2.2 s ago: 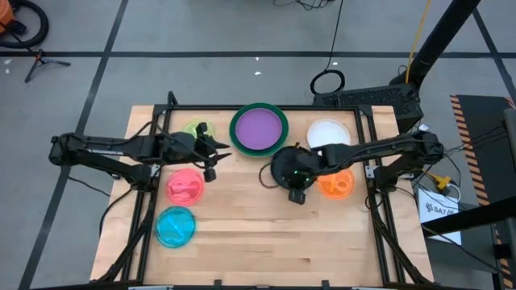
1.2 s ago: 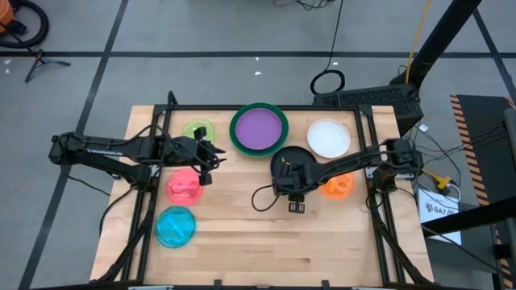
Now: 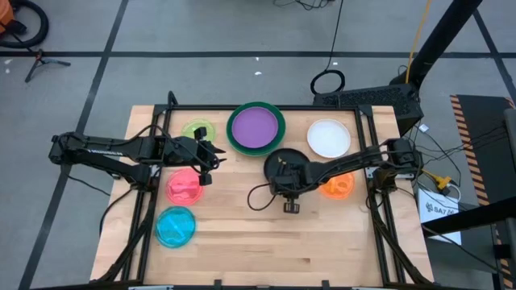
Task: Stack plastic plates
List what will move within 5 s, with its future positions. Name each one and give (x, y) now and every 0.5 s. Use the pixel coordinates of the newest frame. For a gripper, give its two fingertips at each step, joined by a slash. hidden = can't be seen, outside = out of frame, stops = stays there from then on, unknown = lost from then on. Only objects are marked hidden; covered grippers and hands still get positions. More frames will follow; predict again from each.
black plate: (287, 170) (276, 157) (263, 139) (254, 128) stops
white plate: (329, 139) (329, 139) (329, 139) (329, 139) (329, 139) (329, 139) (329, 139) (329, 139) (330, 138) (331, 137) (320, 128)
robot's right gripper: (285, 192)/(285, 191) (283, 184)/(283, 184) (266, 156)/(266, 156) (260, 146)/(260, 146) (258, 145)/(257, 140) (276, 146)/(277, 140) (299, 152)/(303, 147) (309, 149)/(314, 145) (311, 149)/(315, 145) (311, 149)/(312, 148) (313, 143)/(313, 143)

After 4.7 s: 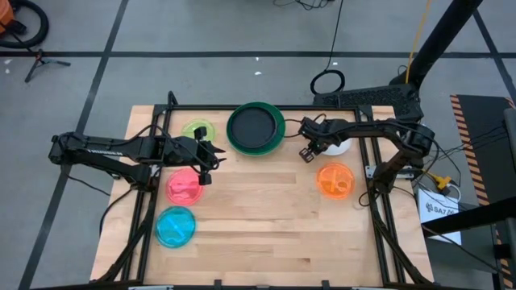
white plate: (331, 136) (313, 123) (280, 115) (266, 121) (265, 122) (263, 122) (259, 124) (256, 125) stops
robot's right gripper: (312, 149)/(313, 148) (306, 140)/(306, 140) (273, 136)/(274, 136) (267, 141)/(267, 140) (267, 140)/(268, 136) (270, 120)/(270, 119) (266, 120)/(266, 120) (259, 124)/(259, 124) (256, 133)/(256, 133) (275, 150)/(275, 150) (292, 169)/(292, 169)

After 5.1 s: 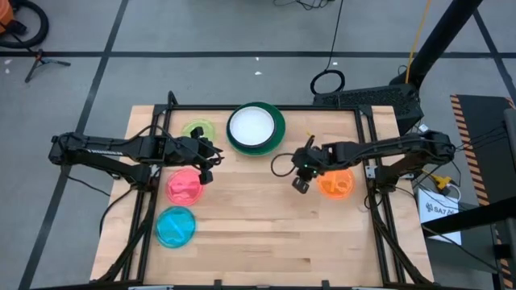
translucent orange plate: (335, 180) (335, 180) (335, 180) (317, 166) (299, 151) (279, 139) (257, 130) (252, 126) stops
robot's left gripper: (223, 151)/(225, 157) (223, 151)/(224, 157) (223, 151)/(224, 157) (223, 151)/(224, 157) (223, 151)/(224, 157) (225, 150)/(226, 156) (225, 150)/(226, 156) (225, 150)/(226, 156) (223, 151)/(224, 158) (218, 153)/(219, 160) (210, 163)/(211, 168)
robot's right gripper: (295, 173)/(296, 172) (315, 185)/(320, 182) (318, 188)/(321, 185) (320, 185)/(320, 185) (306, 168)/(306, 168) (280, 153)/(280, 153) (265, 144)/(265, 144) (264, 138)/(263, 135) (269, 148)/(269, 142) (272, 160)/(272, 155) (280, 157)/(281, 152)

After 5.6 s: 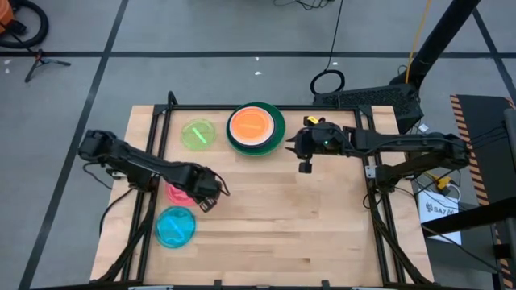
translucent pink plate: (185, 187) (185, 187) (185, 186) (191, 181) (211, 165) (230, 148) (247, 134) (250, 128) stops
robot's left gripper: (199, 191)/(202, 195) (201, 191)/(205, 194) (199, 192)/(203, 195) (202, 193)/(202, 194) (211, 191)/(211, 191) (227, 172)/(227, 172) (242, 146)/(242, 146) (243, 137)/(243, 138) (246, 136)/(245, 139) (234, 135)/(234, 138) (245, 129)/(245, 131)

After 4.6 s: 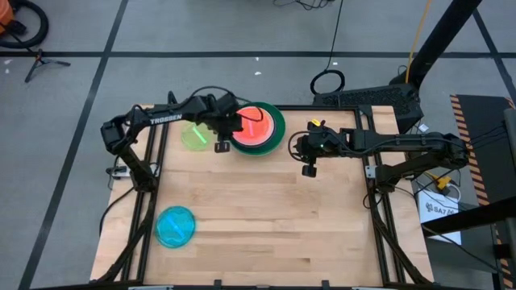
robot's left gripper: (233, 136)/(233, 139) (247, 130)/(247, 133) (246, 130)/(246, 132) (225, 125)/(225, 128) (195, 114)/(197, 115) (192, 117)/(194, 118) (188, 115)/(190, 117) (189, 121)/(191, 122) (186, 118)/(187, 119) (185, 118)/(187, 119) (185, 118)/(191, 122)

